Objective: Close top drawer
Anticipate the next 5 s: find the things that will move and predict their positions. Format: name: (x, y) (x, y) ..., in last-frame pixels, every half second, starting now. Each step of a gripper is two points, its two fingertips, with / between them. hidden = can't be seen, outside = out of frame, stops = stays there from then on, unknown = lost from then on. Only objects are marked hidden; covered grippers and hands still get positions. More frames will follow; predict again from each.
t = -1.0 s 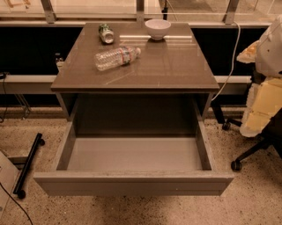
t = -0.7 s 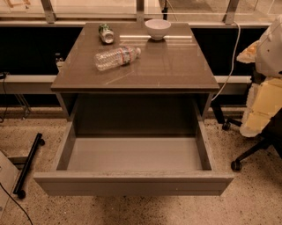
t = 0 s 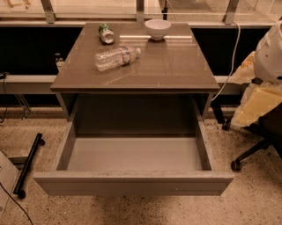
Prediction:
gray top drawer: (135, 143) (135, 143) (135, 143) (135, 143) (135, 143) (135, 143) (135, 143) (135, 142) (135, 138) (135, 138) (135, 136)
robot gripper with yellow fingers: (229, 80)/(234, 124) (224, 110)/(227, 126) (221, 121)/(222, 127) (217, 126)/(218, 132) (205, 138)/(206, 145) (199, 155)/(199, 161) (193, 172)/(193, 178) (188, 183)/(188, 188) (187, 182)/(187, 187) (186, 182)/(186, 187) (184, 180)/(184, 185)

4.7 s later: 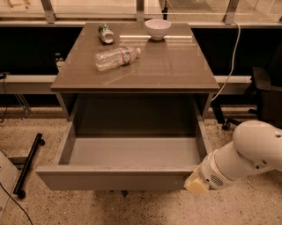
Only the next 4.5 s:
gray top drawer: (135, 138) (135, 135) (135, 132) (135, 127) (135, 122) (135, 118) (136, 115) (136, 112) (136, 109) (136, 101)
robot gripper with yellow fingers: (185, 182)/(185, 187) (183, 180)/(183, 184) (179, 172)/(178, 176) (176, 163)/(174, 167) (174, 158)/(172, 162) (172, 155)/(171, 160) (170, 152)/(168, 156) (167, 148)/(166, 152) (167, 142)/(161, 154) (173, 129)/(156, 159)

